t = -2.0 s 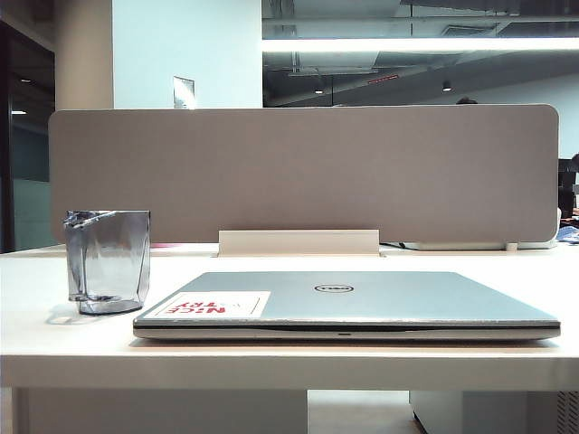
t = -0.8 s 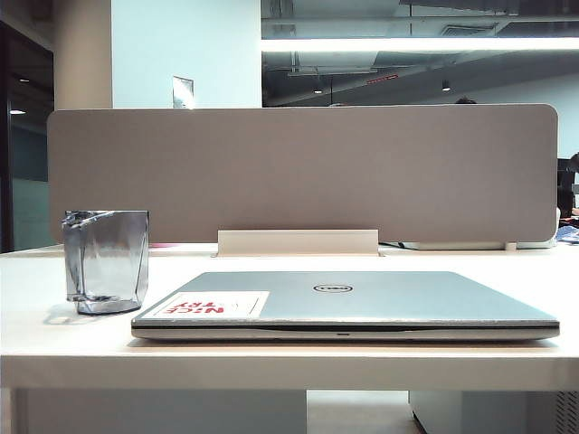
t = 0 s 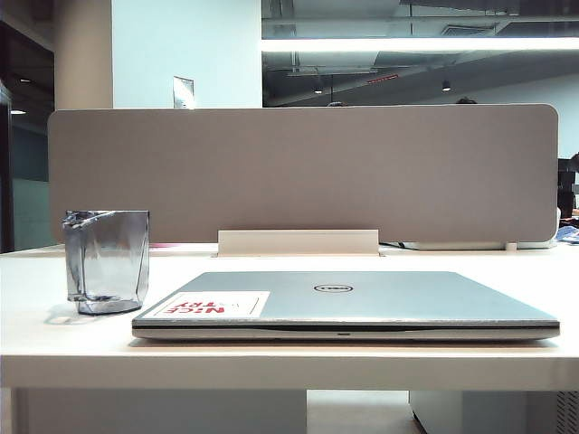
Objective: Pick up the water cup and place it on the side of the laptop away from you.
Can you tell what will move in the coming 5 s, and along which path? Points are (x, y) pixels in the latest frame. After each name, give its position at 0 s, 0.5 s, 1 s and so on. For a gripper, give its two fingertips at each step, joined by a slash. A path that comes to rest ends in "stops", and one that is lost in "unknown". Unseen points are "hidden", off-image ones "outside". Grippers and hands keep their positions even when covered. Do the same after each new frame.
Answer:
robot's left gripper: (8, 94)/(9, 94) (50, 215)/(68, 204) (53, 216)/(65, 218) (36, 226)/(41, 222) (45, 253)/(48, 251) (42, 274)/(46, 270) (53, 249)/(57, 244) (70, 256)/(74, 253) (95, 256)/(97, 254) (104, 265)/(106, 265) (104, 264)/(106, 264)

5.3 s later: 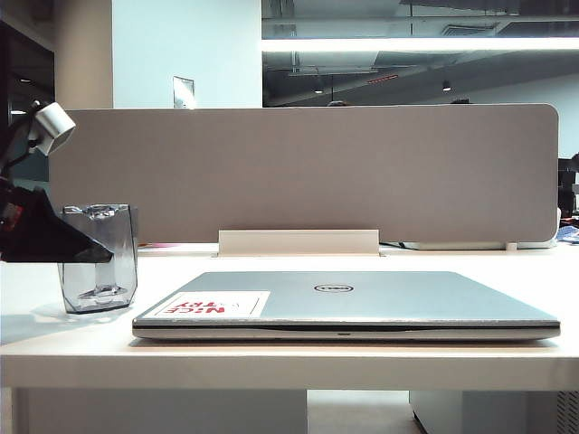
clear plastic cup with handle: (99, 258) (150, 212) (234, 164) (280, 187) (298, 228) (307, 232) (317, 240) (320, 243) stops
robot's left gripper: (108, 255)/(108, 255) (173, 196)/(174, 195) (272, 116)/(273, 116) (321, 168)/(322, 168) (334, 214)/(335, 214) (343, 219)/(344, 219) (349, 232)/(351, 232) (357, 238)/(359, 237) (357, 238)/(359, 238) (349, 260)/(363, 259) (357, 249)/(369, 247)

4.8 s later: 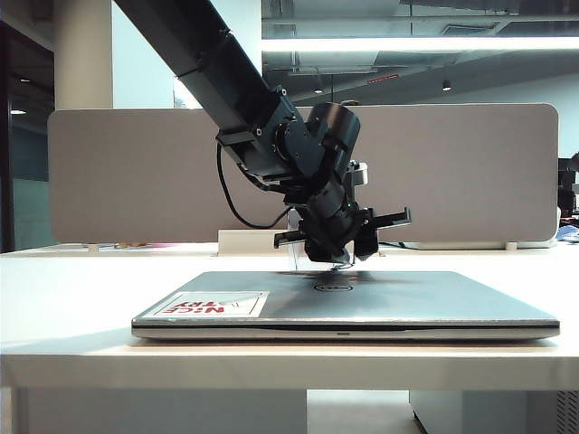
robot's left gripper: (352, 259)/(364, 257) (350, 263)/(365, 261) (334, 252)/(351, 251) (303, 146)/(310, 146) (239, 46)/(246, 46) (113, 58)/(122, 58) (13, 113)/(23, 113) outside outside outside outside

